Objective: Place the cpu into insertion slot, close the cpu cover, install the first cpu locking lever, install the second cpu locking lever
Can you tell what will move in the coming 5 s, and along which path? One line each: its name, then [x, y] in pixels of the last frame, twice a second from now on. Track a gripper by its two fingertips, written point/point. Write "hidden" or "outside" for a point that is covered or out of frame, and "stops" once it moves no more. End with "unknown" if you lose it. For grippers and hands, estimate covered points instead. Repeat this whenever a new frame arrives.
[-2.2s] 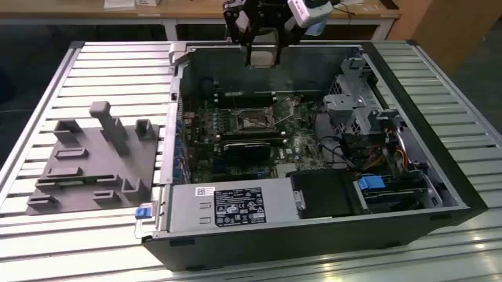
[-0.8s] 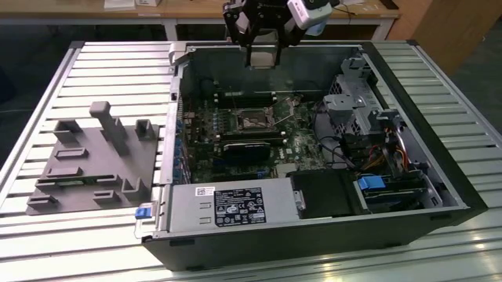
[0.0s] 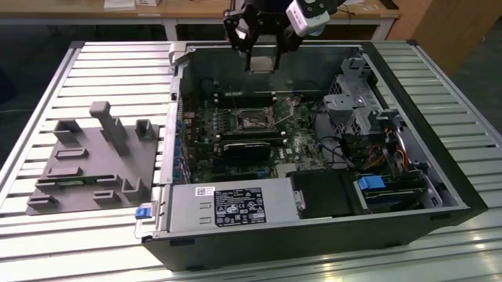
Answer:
silver CPU chip: [261, 64] [261, 68] [260, 73] [260, 76] [260, 80] [260, 83] [260, 87] [260, 88] stops
gripper: [272, 73]/[250, 73] [272, 76]/[249, 76] [271, 80]/[249, 80] [270, 83]/[248, 83] [270, 86]/[248, 87] [269, 90]/[248, 90] [269, 93]/[248, 93] [269, 95]/[248, 94] [270, 97]/[249, 94] stops

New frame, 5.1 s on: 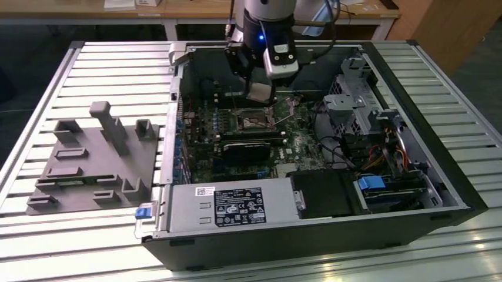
gripper: [270, 100]/[250, 96] [271, 102]/[251, 96] [271, 103]/[252, 96] [271, 105]/[253, 96] [271, 106]/[254, 97] [271, 108]/[255, 97] [271, 109]/[256, 98] [270, 110]/[257, 98] stops

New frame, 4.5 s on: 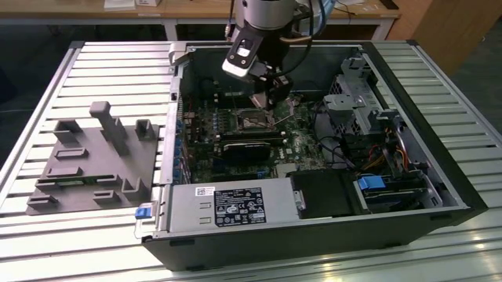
gripper: [270, 112]/[260, 99] [269, 113]/[261, 99] [269, 115]/[262, 100] [268, 116]/[263, 101] [267, 117]/[263, 102] [266, 118]/[263, 103] [265, 118]/[262, 103] [264, 119]/[261, 104] [263, 121]/[261, 107] stops

